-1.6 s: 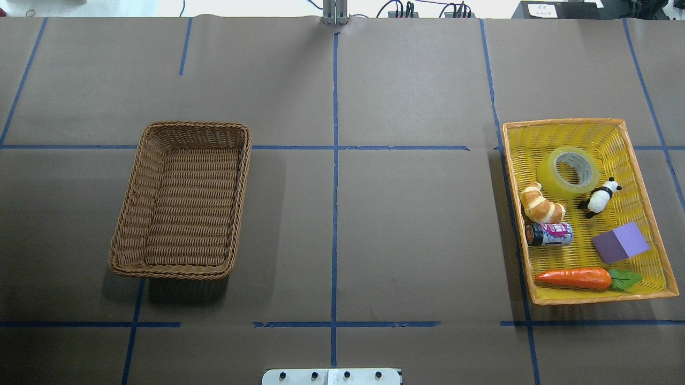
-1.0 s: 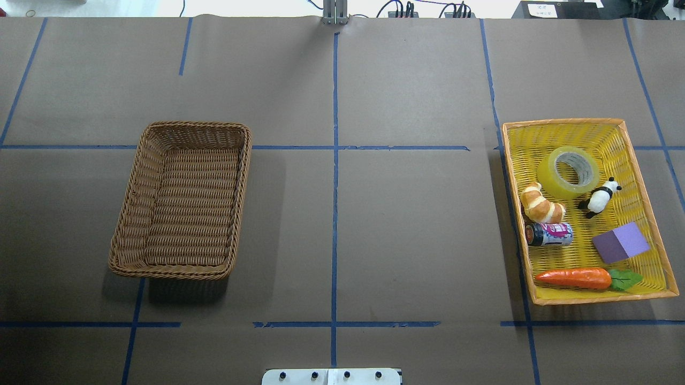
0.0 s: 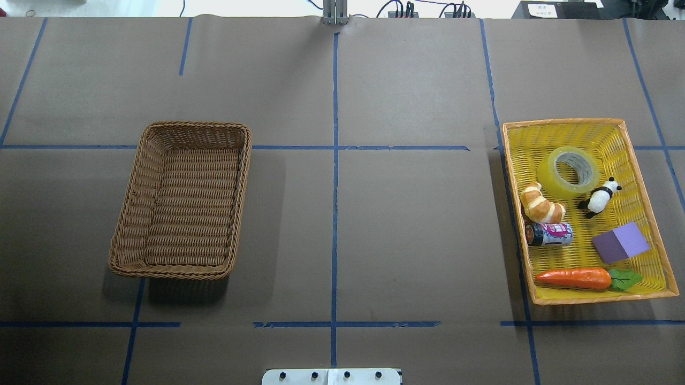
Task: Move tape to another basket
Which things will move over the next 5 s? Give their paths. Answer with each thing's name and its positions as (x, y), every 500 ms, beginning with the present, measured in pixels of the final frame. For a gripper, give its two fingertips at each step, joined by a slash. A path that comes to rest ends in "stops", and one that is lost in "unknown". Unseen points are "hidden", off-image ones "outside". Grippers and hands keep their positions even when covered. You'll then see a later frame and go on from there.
yellow tape roll: (568, 172) (568, 172) (568, 172) (568, 172) (568, 172) (568, 172) (568, 172) (568, 172) (566, 169) (567, 150) (555, 125)
robot's right gripper: outside outside outside (660, 103)/outside (581, 129)/(618, 123) (564, 154)/(599, 147) (562, 165)/(597, 158) (564, 168)/(597, 161) (574, 167)/(582, 165) (579, 149)/(587, 148) (571, 127)/(579, 127)

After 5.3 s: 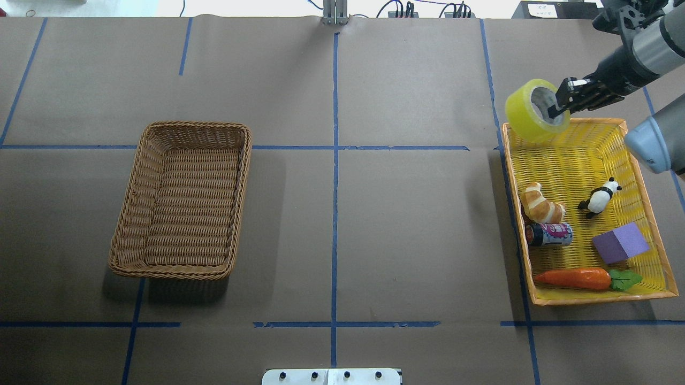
yellow tape roll: (536, 111) (485, 113) (451, 113) (422, 120) (401, 136) (386, 161) (370, 199) (355, 235) (346, 255) (334, 264) (329, 267)
robot's left gripper: outside (27, 115)/(68, 110) (137, 137)/(172, 122) (169, 141)/(196, 112) (196, 153)/(212, 114) (228, 181)/(235, 140) (261, 219)/(253, 176) (280, 236)/(267, 191) (302, 245)/(290, 199) (317, 252)/(307, 206) (328, 256)/(319, 209)
robot's right gripper: (547, 116)/(555, 117) (493, 122)/(500, 125) (454, 126)/(460, 130) (426, 134)/(430, 140) (406, 150)/(410, 157) (390, 169)/(392, 176) (377, 202)/(378, 208) (358, 248)/(360, 253) (350, 265)/(352, 269) (339, 274)/(341, 278) (334, 277)/(336, 281)

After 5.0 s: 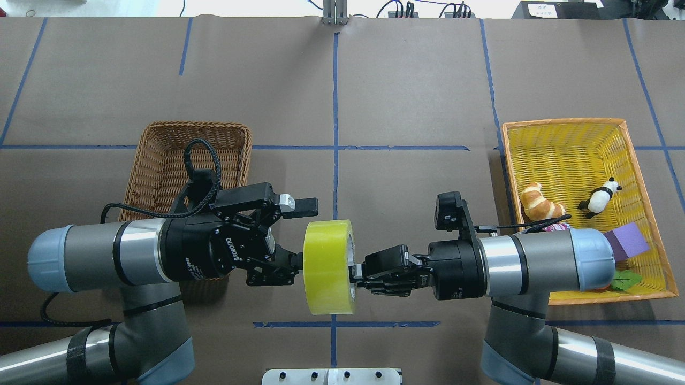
yellow tape roll: (329, 267) (329, 267) (329, 267) (325, 265) (323, 265) (311, 255) (278, 214) (242, 181) (206, 170) (185, 173) (172, 178)
robot's left gripper: (329, 256)/(320, 209) (331, 259)/(323, 212) (337, 251)/(333, 223) (336, 244)/(334, 233) (334, 244)/(333, 233) (322, 235)/(320, 224) (284, 197)/(283, 186) (259, 159)/(263, 149) (219, 154)/(225, 146) (204, 161)/(210, 155) (192, 170)/(199, 166)
robot's right gripper: (334, 277)/(336, 281) (333, 277)/(336, 281) (333, 277)/(336, 282) (334, 276)/(339, 286) (340, 270)/(348, 290) (341, 269)/(350, 288) (355, 240)/(363, 260) (387, 181)/(409, 197) (428, 151)/(460, 160) (495, 128)/(533, 128) (593, 100)/(635, 89)

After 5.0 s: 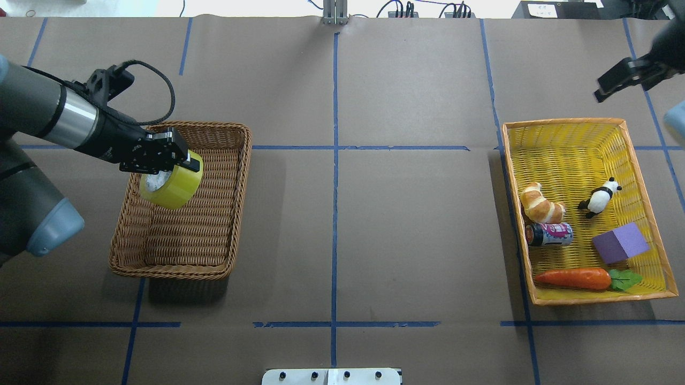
yellow tape roll: (171, 179) (177, 203) (177, 212) (182, 218) stops
robot's left gripper: (192, 172)/(199, 168) (195, 199)/(204, 197) (191, 216)/(201, 216) (191, 205)/(209, 206) (134, 161)/(177, 165) (46, 131)/(90, 140) outside/(25, 147) outside outside outside outside
robot's right gripper: (599, 99)/(641, 88) (672, 94)/outside outside outside outside outside outside outside outside outside outside

